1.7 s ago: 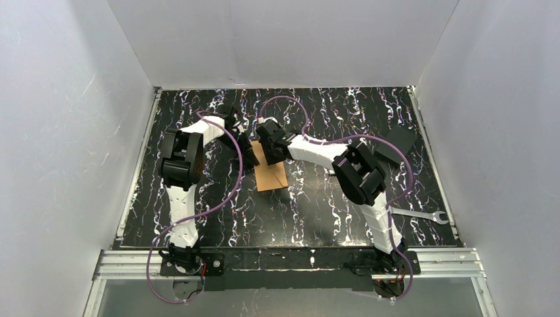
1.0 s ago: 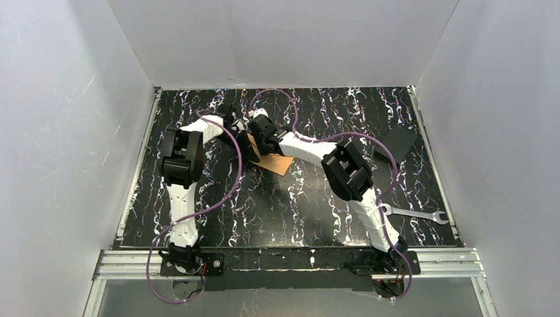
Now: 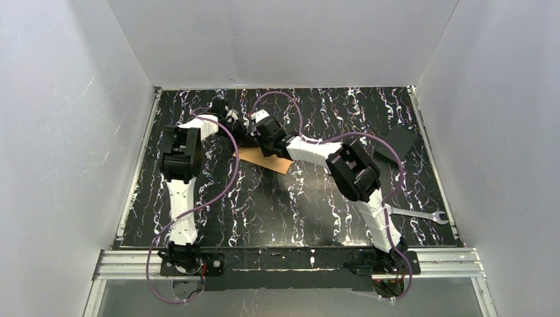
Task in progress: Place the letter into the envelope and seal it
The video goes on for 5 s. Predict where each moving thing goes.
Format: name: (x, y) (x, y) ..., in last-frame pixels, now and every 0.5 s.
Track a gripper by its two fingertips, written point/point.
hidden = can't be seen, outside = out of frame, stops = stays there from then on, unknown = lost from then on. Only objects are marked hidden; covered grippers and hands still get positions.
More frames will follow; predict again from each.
robot's left gripper: (259, 146)/(259, 146) (258, 147)/(258, 147) (257, 147)/(257, 147) (256, 148)/(256, 147) (254, 148)/(255, 147) (253, 147)/(253, 147) (253, 147)/(253, 147) (253, 147)/(253, 147) (250, 143)/(256, 137) (233, 140)/(246, 131) (243, 157)/(259, 149)
robot's right gripper: (264, 151)/(267, 150) (261, 150)/(264, 149) (261, 150)/(263, 149) (271, 153)/(273, 152) (269, 151)/(271, 149) (257, 149)/(259, 148) (263, 152)/(264, 151) (277, 145)/(278, 144) (294, 144)/(301, 142) (331, 156)/(348, 157) (334, 163)/(348, 163)

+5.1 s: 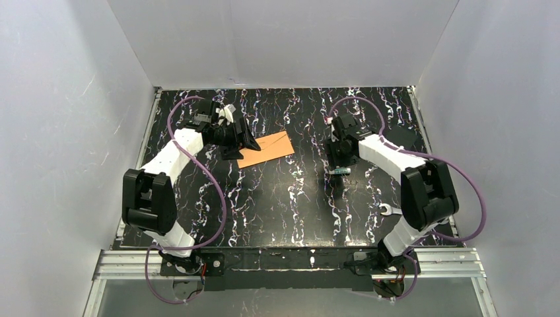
green and white glue stick: (339, 172) (339, 172) (339, 172) hidden (298, 126) (276, 130) (273, 128) (274, 123) (275, 114) (274, 103) (271, 105)
robot's left gripper: (244, 157)/(260, 149) (245, 160)/(261, 151) (245, 160)/(260, 152) (246, 157)/(261, 148) (261, 136)/(271, 132) (272, 126)/(276, 125) (275, 125)/(276, 124) (275, 122)/(277, 121) (276, 107)/(277, 106) (276, 100)/(276, 98) (271, 103)/(273, 101)
robot's right gripper: (331, 169)/(344, 166) (337, 174)/(347, 166) (338, 176)/(344, 169) (333, 178)/(334, 177) (296, 131)/(297, 130) (272, 133)/(273, 132) (270, 132)/(271, 132) (269, 129)/(271, 128) (279, 125)/(281, 127) (275, 114)/(275, 115) (271, 116)/(273, 116)

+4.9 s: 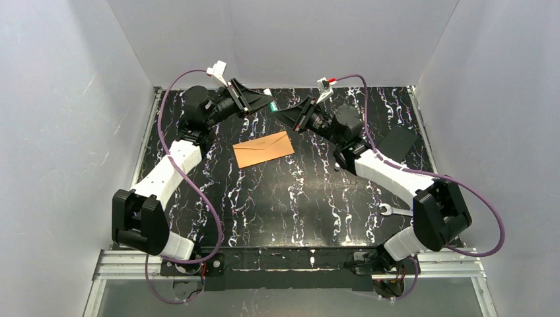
green and white glue stick: (271, 102) (266, 120) (272, 106) (274, 97) (274, 93) (271, 94) (268, 109) (267, 118) (270, 113) (271, 105) (270, 100)
robot's left gripper: (272, 99)/(274, 98) (266, 116)/(269, 114) (274, 104)/(276, 103) (276, 90)/(276, 91) (275, 87)/(275, 87) (273, 85)/(273, 85) (267, 107)/(269, 106) (264, 116)/(266, 114) (272, 107)/(273, 107) (272, 100)/(272, 101) (272, 95)/(271, 96)
robot's right gripper: (271, 114)/(272, 114) (268, 129)/(270, 128) (277, 117)/(285, 116) (278, 108)/(277, 108) (278, 107)/(276, 106) (270, 104)/(270, 104) (273, 120)/(273, 120) (271, 127)/(271, 127) (283, 106)/(291, 106) (273, 114)/(273, 114) (271, 114)/(271, 114)

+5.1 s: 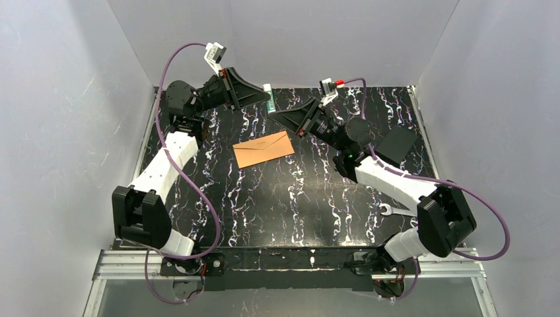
green and white glue stick: (270, 99) (268, 106) (266, 120) (269, 118) (268, 120) (267, 120) (266, 112) (266, 116) (268, 123) stops
robot's left gripper: (272, 94)/(271, 95) (269, 103)/(270, 103) (262, 115)/(264, 113) (267, 115)/(269, 114) (268, 119)/(268, 121) (268, 118)/(268, 120) (268, 107)/(268, 108) (272, 110)/(272, 111) (275, 122)/(275, 123) stops
robot's right gripper: (269, 113)/(270, 113) (270, 119)/(272, 119) (274, 128)/(274, 128) (270, 128)/(286, 123) (264, 133)/(270, 127) (260, 131)/(262, 129) (257, 119)/(259, 118) (255, 122)/(259, 120) (261, 117)/(273, 112) (262, 112)/(271, 112) (265, 111)/(268, 111)

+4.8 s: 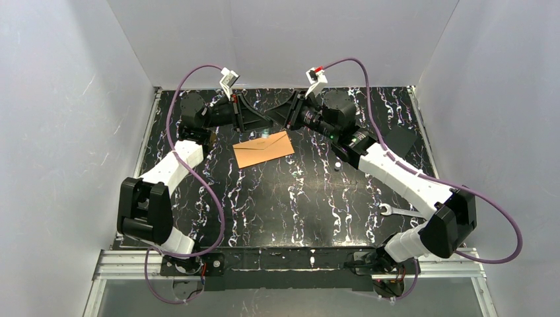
green and white glue stick: (266, 125) (266, 123) (266, 126) (265, 140) (264, 146) (264, 146) (268, 150) (272, 154) (275, 157) stops
small white glue cap: (338, 166) (338, 166) (338, 166) (338, 166) (338, 166) (338, 166) (328, 163) (316, 160) (305, 155) (295, 148) (290, 150)
robot's left gripper: (274, 122)/(273, 123) (273, 121)/(273, 123) (273, 129)/(273, 129) (270, 150)/(270, 150) (268, 156)/(269, 156) (268, 157)/(269, 157) (268, 157)/(269, 157) (269, 158)/(270, 158) (277, 169)/(278, 170) stops
robot's right gripper: (265, 112)/(268, 112) (267, 109)/(269, 110) (266, 109)/(275, 110) (320, 116)/(340, 124) (333, 167)/(348, 169) (334, 169)/(343, 170) (336, 164)/(341, 164) (329, 163)/(333, 163) (300, 151)/(302, 153) (291, 143)/(293, 145) (287, 144)/(289, 146)

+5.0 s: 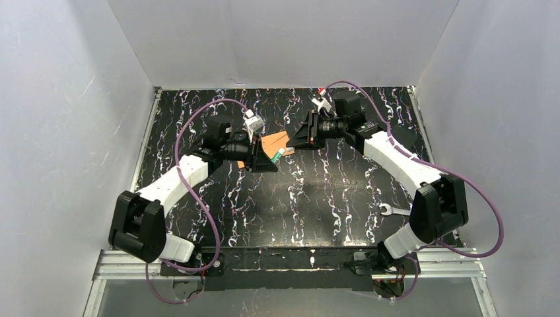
green and white glue stick: (277, 157) (277, 157) (273, 161) (270, 165) (271, 167) (274, 168) (278, 159) stops
small white glue cap: (290, 150) (285, 149) (283, 154) (280, 161) (281, 163) (283, 164) (286, 155) stops
robot's left gripper: (277, 167)/(278, 169) (277, 167)/(278, 169) (272, 169)/(273, 171) (268, 173)/(269, 176) (270, 172)/(272, 174) (273, 175)/(275, 176) (280, 164)/(281, 166) (280, 160)/(281, 162) (281, 164)/(282, 166) (281, 164)/(282, 166) (277, 168)/(279, 170)
robot's right gripper: (287, 144)/(289, 146) (283, 145)/(285, 146) (280, 150)/(282, 152) (275, 160)/(277, 161) (276, 161)/(278, 162) (278, 165)/(280, 165) (282, 153)/(287, 155) (290, 141)/(301, 146) (286, 146)/(294, 150) (285, 148)/(288, 150) (280, 155)/(282, 156)

